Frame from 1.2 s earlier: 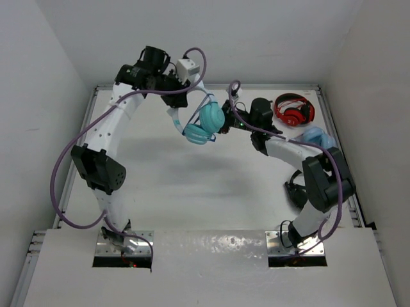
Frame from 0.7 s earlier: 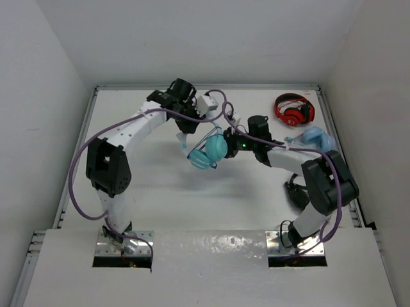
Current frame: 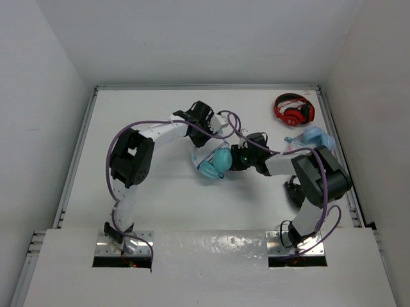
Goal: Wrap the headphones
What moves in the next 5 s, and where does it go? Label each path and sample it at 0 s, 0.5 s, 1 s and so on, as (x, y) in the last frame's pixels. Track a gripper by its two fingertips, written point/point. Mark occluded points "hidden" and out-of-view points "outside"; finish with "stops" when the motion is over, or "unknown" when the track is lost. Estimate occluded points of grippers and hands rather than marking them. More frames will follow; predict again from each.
teal cat-ear headphones: (212, 158) (212, 171) (211, 170) (211, 167) (211, 167) (215, 166) (228, 161) (243, 157) (248, 156) stops
robot's left gripper: (202, 144)/(203, 146) (202, 155)/(203, 157) (199, 153)/(201, 155) (197, 144)/(205, 154) (189, 127)/(202, 141) (162, 116)/(181, 128) (159, 117)/(177, 129) (158, 115)/(176, 127) (157, 115)/(175, 127) (145, 119)/(164, 131) (138, 137)/(157, 149)
robot's right gripper: (225, 166)/(228, 166) (238, 160)/(248, 159) (234, 165)/(246, 162) (219, 166)/(234, 162) (219, 162)/(231, 160) (223, 162)/(233, 161) (238, 159)/(246, 159) (259, 154)/(265, 153) (252, 146)/(273, 143) (290, 135)/(317, 138) (327, 157)/(356, 165)

